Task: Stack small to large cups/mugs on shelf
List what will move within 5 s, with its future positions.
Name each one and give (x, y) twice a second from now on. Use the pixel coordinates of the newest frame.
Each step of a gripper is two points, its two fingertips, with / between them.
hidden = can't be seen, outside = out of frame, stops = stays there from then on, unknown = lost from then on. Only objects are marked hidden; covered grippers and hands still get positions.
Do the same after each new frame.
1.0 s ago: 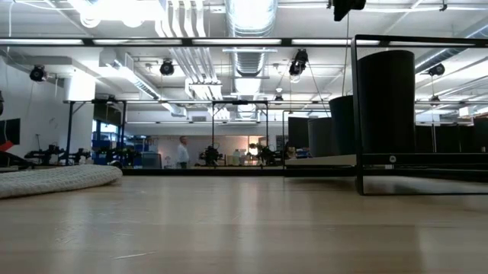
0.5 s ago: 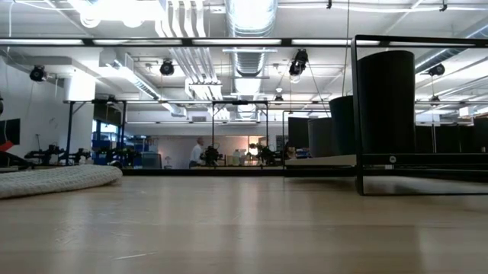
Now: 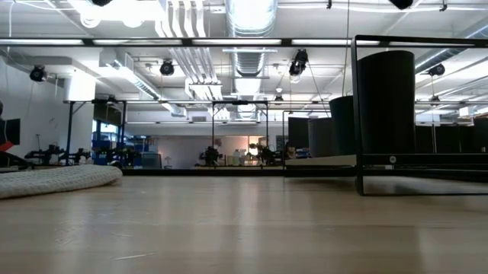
robot's left gripper: outside outside (125, 23)/(125, 23) (126, 51)/(126, 51) (127, 83)/(127, 83) (127, 88)/(127, 88) (128, 91)/(128, 91) (129, 94)/(129, 94) stops
robot's right gripper: outside outside (383, 7)/(380, 13) (382, 41)/(380, 47) (381, 58)/(379, 63) (381, 63)/(379, 68) (381, 69)/(379, 74) stops

